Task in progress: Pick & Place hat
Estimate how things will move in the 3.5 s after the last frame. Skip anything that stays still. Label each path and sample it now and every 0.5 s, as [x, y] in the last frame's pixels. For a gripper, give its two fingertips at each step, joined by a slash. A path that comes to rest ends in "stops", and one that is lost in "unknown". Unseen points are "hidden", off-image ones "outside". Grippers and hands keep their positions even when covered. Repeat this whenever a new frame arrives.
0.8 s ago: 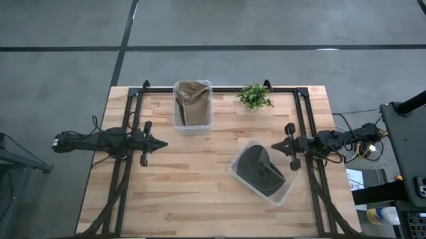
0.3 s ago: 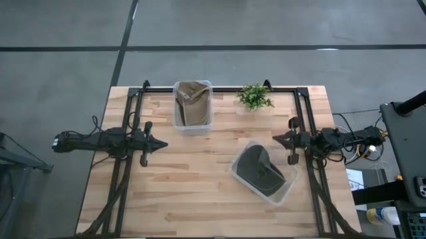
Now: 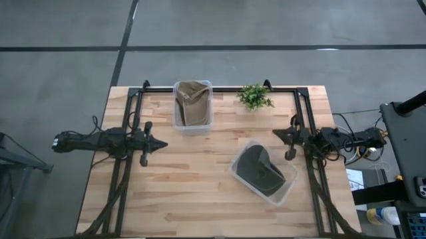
robot's right gripper: [272, 132]/[272, 132] [275, 118]/[275, 118] stops

